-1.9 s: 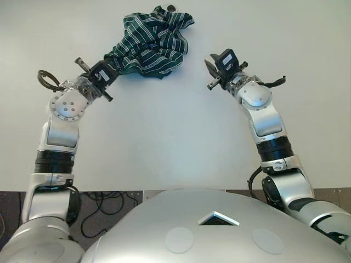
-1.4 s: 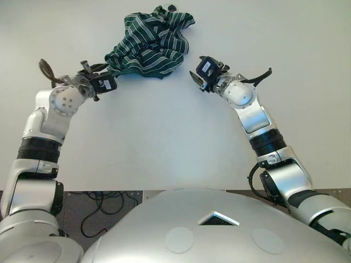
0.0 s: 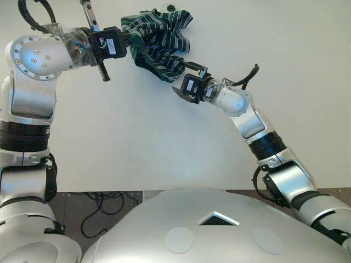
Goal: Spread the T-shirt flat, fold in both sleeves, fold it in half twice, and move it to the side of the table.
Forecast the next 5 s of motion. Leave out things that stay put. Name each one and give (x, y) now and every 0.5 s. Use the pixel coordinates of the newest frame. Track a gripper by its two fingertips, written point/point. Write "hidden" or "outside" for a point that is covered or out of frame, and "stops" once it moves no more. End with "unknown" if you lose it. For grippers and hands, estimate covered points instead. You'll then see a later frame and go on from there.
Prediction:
green striped T-shirt: (157, 42) (158, 41) (162, 28) (174, 10) (177, 7) (167, 11) (169, 46) (180, 99) (178, 98) (178, 102) (178, 105)
left gripper: (133, 36)/(133, 38) (134, 27)/(134, 30) (134, 23)/(134, 26) outside outside outside outside (140, 129)/(139, 141) (145, 95)/(146, 99) (130, 104)/(130, 107) (121, 82)/(122, 85)
right gripper: (172, 87)/(182, 62) (176, 76)/(181, 64) (180, 65)/(181, 62) outside outside outside outside (215, 145)/(214, 135) (216, 112)/(216, 109) (228, 119)/(228, 116) (231, 91)/(231, 88)

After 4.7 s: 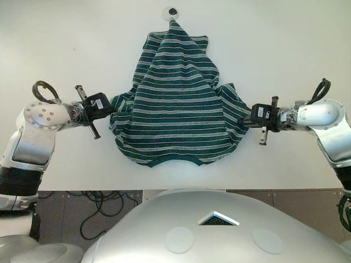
green striped T-shirt: (177, 104) (178, 105) (178, 105) (178, 105) (178, 104) (179, 107) (180, 111) (180, 111) (183, 108) (196, 99) (198, 97)
left gripper: (117, 108)/(117, 111) (123, 65)/(125, 67) (142, 66)/(144, 68) (152, 79)/(153, 82) (145, 64)/(146, 67) (140, 49)/(142, 51) (141, 48)/(142, 50) (140, 44)/(141, 46) (137, 49)/(138, 51) (131, 50)/(133, 52) (140, 51)/(143, 54)
right gripper: (239, 123)/(239, 121) (225, 69)/(226, 67) (214, 45)/(215, 42) (211, 47)/(213, 44) (203, 55)/(204, 52) (194, 72)/(195, 69) (195, 90)/(196, 87) (199, 89)/(200, 86) (202, 85)/(203, 83) (215, 74)/(216, 71) (213, 78)/(215, 73)

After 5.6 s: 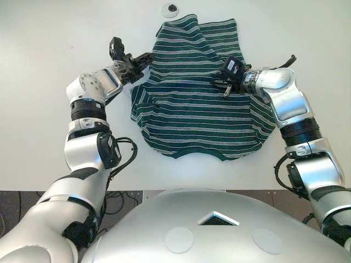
green striped T-shirt: (201, 94) (201, 93) (204, 93) (204, 95) (204, 96) (203, 98) (201, 100) (200, 102) (194, 101) stops
left gripper: (151, 53)/(155, 56) (157, 56)/(160, 60) (181, 45)/(184, 49) (167, 47)/(170, 51) (154, 49)/(156, 53) (148, 51)/(150, 54) (154, 52)/(156, 56) (162, 54)/(164, 58) (128, 52)/(129, 55) (133, 48)/(134, 51) (150, 100)/(150, 105)
right gripper: (211, 83)/(213, 76) (212, 81)/(214, 75) (212, 80)/(214, 74) (210, 81)/(212, 75) (208, 83)/(210, 77) (205, 86)/(207, 80) (202, 93)/(203, 86) (200, 97)/(201, 91) (198, 99)/(199, 93) (194, 98)/(196, 92) (196, 61)/(199, 57)

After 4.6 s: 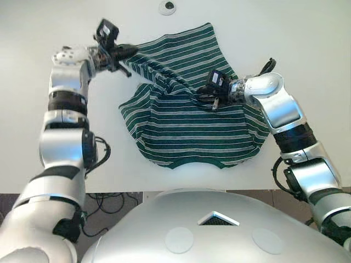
green striped T-shirt: (191, 101) (192, 101) (200, 95) (197, 92) (196, 93) (197, 93) (200, 93) (202, 94) (201, 97) stops
left gripper: (137, 47)/(138, 50) (153, 113)/(153, 118) (149, 111)/(149, 116) (117, 82)/(123, 86) (117, 97)/(121, 99) (119, 92)/(121, 94) (146, 102)/(148, 105) (166, 117)/(168, 121) (164, 125)/(166, 129) (155, 114)/(163, 121) (152, 114)/(161, 121)
right gripper: (194, 98)/(196, 91) (197, 52)/(200, 48) (231, 50)/(233, 47) (224, 68)/(226, 64) (214, 122)/(214, 116) (213, 131)/(214, 124) (215, 130)/(215, 122) (231, 127)/(233, 119) (260, 123)/(267, 114) (269, 127)/(274, 119) (263, 128)/(265, 125)

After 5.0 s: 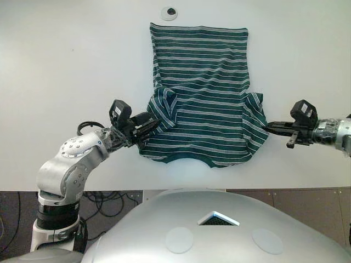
green striped T-shirt: (201, 98) (198, 97) (197, 96) (197, 96) (197, 97) (192, 109) (187, 97) (184, 76) (184, 76) (182, 78) (179, 82)
left gripper: (152, 114)/(161, 121) (154, 116)/(163, 124) (128, 110)/(138, 130) (133, 116)/(135, 138) (147, 126)/(145, 141) (140, 148)/(139, 153) (135, 117)/(135, 121) (138, 62)/(138, 66) (120, 36)/(122, 42) (173, 103)/(173, 106) (154, 65)/(155, 68)
right gripper: (263, 128)/(265, 125) (228, 136)/(231, 131) (243, 124)/(248, 110) (259, 152)/(258, 137) (247, 154)/(246, 146) (243, 164)/(243, 160) (246, 108)/(246, 105) (232, 54)/(233, 51) (234, 33)/(239, 29) (217, 58)/(218, 55) (196, 118)/(196, 116)

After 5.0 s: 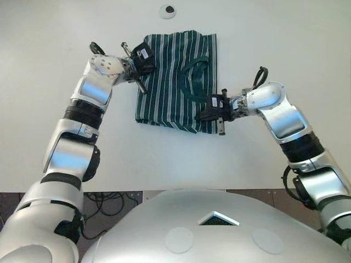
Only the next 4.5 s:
green striped T-shirt: (179, 82) (179, 82) (180, 82) (180, 80) (179, 77) (179, 74) (179, 73) (180, 72) (234, 72) (312, 75)
left gripper: (154, 65)/(155, 68) (137, 87)/(139, 95) (140, 107)/(140, 116) (143, 94)/(144, 103) (135, 65)/(138, 72) (127, 37)/(132, 42) (141, 34)/(145, 38) (141, 32)/(144, 34) (111, 23)/(114, 24) (102, 36)/(105, 37)
right gripper: (196, 118)/(196, 116) (213, 110)/(215, 99) (210, 122)/(208, 111) (204, 110)/(201, 102) (210, 85)/(209, 79) (216, 60)/(217, 56) (196, 58)/(198, 55) (180, 62)/(182, 59) (240, 67)/(241, 64) (314, 83)/(316, 79)

